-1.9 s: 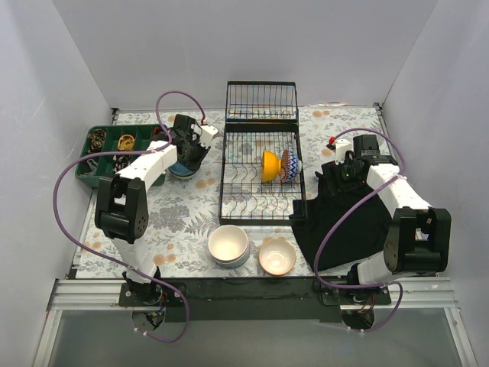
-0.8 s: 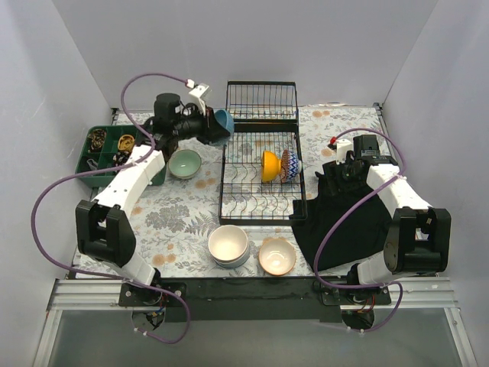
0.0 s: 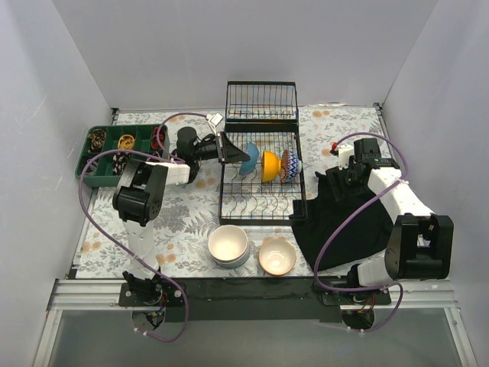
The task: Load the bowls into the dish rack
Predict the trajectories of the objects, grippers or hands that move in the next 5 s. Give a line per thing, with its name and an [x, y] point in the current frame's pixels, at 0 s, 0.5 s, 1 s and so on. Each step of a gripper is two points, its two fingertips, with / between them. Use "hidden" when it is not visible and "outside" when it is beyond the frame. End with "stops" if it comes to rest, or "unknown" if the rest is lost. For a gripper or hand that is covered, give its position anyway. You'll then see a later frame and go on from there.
pale green bowl: [184, 164] [184, 164] [184, 164] [184, 164] [184, 164] [184, 164] [184, 164] [183, 152] [221, 149] [233, 155] [232, 163]
robot's left gripper: [250, 157]/[250, 157] [255, 160]/[255, 160] [254, 160]/[255, 159] [249, 160]/[253, 157] [231, 156]/[241, 157] [191, 154]/[203, 160] [193, 167]/[200, 174] [197, 159]/[199, 160] [228, 154]/[229, 154] [235, 152]/[236, 152] [229, 156]/[230, 156]

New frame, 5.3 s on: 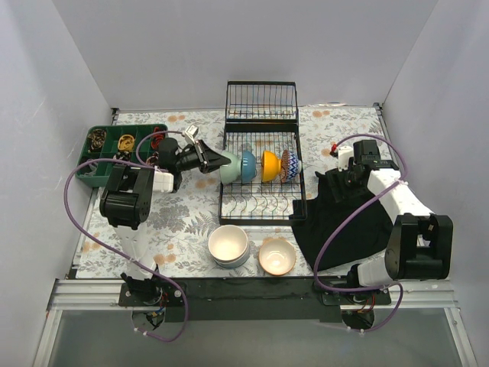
robot's left gripper: [230, 161]/[231, 160] [230, 158]/[231, 156] [225, 157]/[229, 151] [178, 154]/[188, 150] [216, 180]/[220, 197] [235, 205]/[239, 220] [220, 236]/[219, 250] [245, 219]/[244, 234] [275, 241]/[276, 255] [284, 262]/[286, 275] [286, 267]/[288, 279]
robot's right gripper: [333, 200]/[350, 194] [333, 199]/[350, 194] [333, 199]/[350, 193] [334, 201]/[351, 194] [329, 201]/[344, 193] [334, 193]/[351, 184] [331, 194]/[348, 185] [330, 201]/[347, 192] [345, 194]/[367, 189] [348, 193]/[370, 190] [348, 196]/[370, 193]

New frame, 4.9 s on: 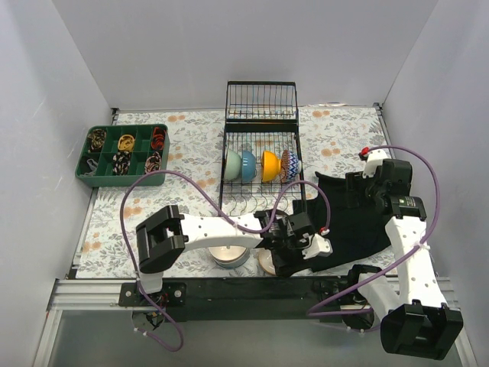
white bowl with dark stripes: [277, 257] [283, 247] [284, 216] [289, 205] [295, 190] [296, 192] [298, 193] [300, 194] [300, 194] [298, 196] [296, 196]
robot's left gripper: [285, 264]/[288, 277] [292, 268]/[293, 270] [288, 236]/[289, 238] [290, 212]/[291, 213] [298, 190]/[298, 190] [300, 186]/[301, 185] [303, 187]/[304, 186] [303, 188]/[304, 188] [302, 191]/[302, 190] [299, 196]/[300, 194] [292, 194]/[298, 189]
robot's right gripper: [348, 196]/[370, 192] [349, 196]/[371, 193] [350, 194]/[372, 190] [354, 189]/[376, 186] [357, 194]/[379, 191] [361, 197]/[383, 194] [360, 199]/[382, 196] [360, 204]/[381, 200] [359, 205]/[380, 202] stops

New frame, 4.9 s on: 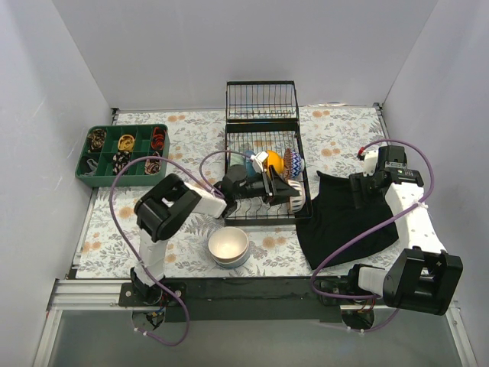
beige bowl with leaf motif: [228, 244] [228, 244] [228, 244] [228, 244] [229, 244] [230, 242] [241, 227] [264, 206] [278, 204] [280, 198] [276, 197]
robot's left gripper: [295, 198]/[299, 192] [263, 187]/[274, 185] [227, 207]/[227, 223] [226, 243]/[221, 258] [227, 252]/[223, 262] [224, 259]/[223, 262] [236, 241]/[235, 244] [265, 208]/[266, 211] [278, 205]/[279, 206] [278, 198]/[279, 198] [273, 194]/[274, 193]
robot's right gripper: [357, 206]/[378, 202] [353, 199]/[374, 196] [345, 197]/[364, 193] [342, 199]/[361, 195] [343, 199]/[362, 195] [343, 200]/[363, 195] [344, 200]/[363, 196] [347, 202]/[366, 198] [356, 199]/[377, 195] [361, 206]/[382, 201] [362, 208]/[383, 203]

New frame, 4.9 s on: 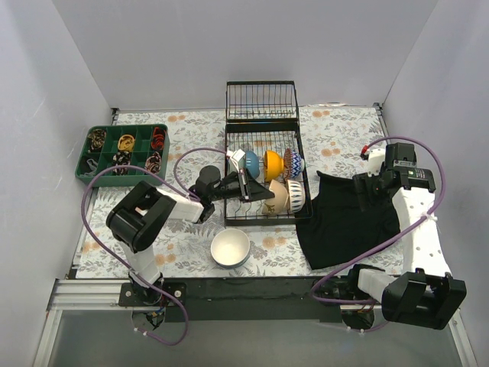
plain white bowl: [230, 247] [230, 247] [230, 247] [230, 247] [230, 247] [230, 247] [230, 247] [230, 247] [230, 246] [234, 235] [249, 211]
robot's left gripper: [274, 194]/[275, 194] [277, 188]/[277, 187] [275, 189]/[276, 188] [271, 189]/[272, 188] [259, 189]/[265, 182] [231, 191]/[240, 199] [230, 237]/[233, 254] [237, 255]/[238, 271] [235, 261]/[235, 264] [228, 253]/[228, 256] [252, 214]/[252, 217]
robot's right gripper: [362, 207]/[383, 203] [363, 210]/[383, 205] [363, 211]/[383, 206] [359, 211]/[379, 206] [354, 205]/[374, 202] [349, 198]/[370, 194] stops

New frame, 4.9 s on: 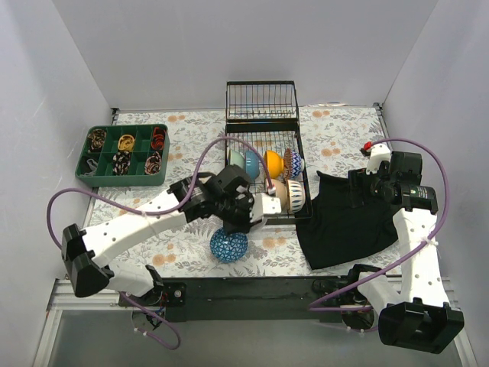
plain white bowl: [248, 213] [251, 197] [252, 194] [250, 198] [250, 198] [254, 194] stops
robot's left gripper: [248, 228]/[249, 231] [260, 191]/[261, 192] [255, 199]/[256, 200] [251, 197]/[251, 198] [248, 193]/[248, 192] [251, 187]/[251, 186] [255, 186]/[255, 185] [257, 184]/[257, 183] [258, 184]/[258, 183] [255, 190]/[255, 189] [252, 193]/[252, 192]
robot's right gripper: [348, 197]/[370, 192] [351, 197]/[373, 193] [357, 192]/[379, 188] [361, 198]/[384, 193] [363, 206]/[386, 202] [364, 209]/[387, 205] [363, 211]/[386, 207] [363, 211]/[385, 208] [363, 212]/[385, 208] stops

